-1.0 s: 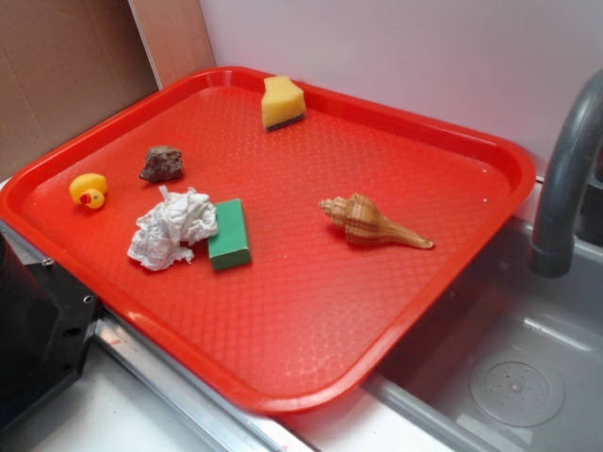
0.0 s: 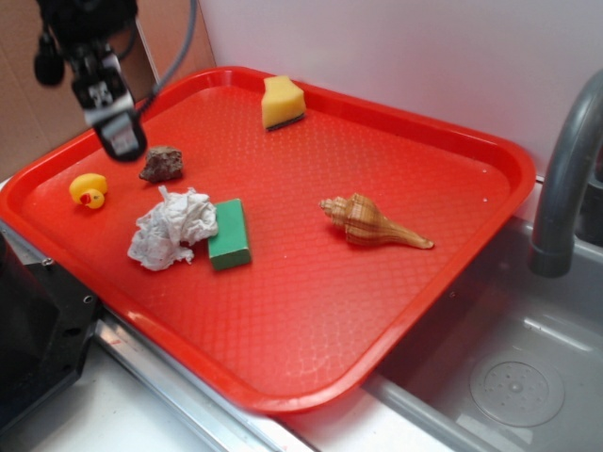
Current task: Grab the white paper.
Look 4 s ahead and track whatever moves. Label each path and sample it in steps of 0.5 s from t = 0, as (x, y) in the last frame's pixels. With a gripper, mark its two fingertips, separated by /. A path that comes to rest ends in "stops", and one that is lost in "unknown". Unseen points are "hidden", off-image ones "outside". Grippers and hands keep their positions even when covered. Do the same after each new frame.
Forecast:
crumpled white paper: (172, 227) (171, 230) (170, 233) (169, 229) (169, 229) (168, 232) (150, 210) (106, 148) (61, 87)
robot's right gripper: (136, 115)/(150, 144) (174, 183)/(185, 222) (185, 212)/(196, 248) (166, 187)/(171, 201) (164, 185)/(170, 206) (183, 216)/(190, 260) (188, 229)/(197, 257) (175, 228)/(180, 240) (76, 89)/(94, 93)

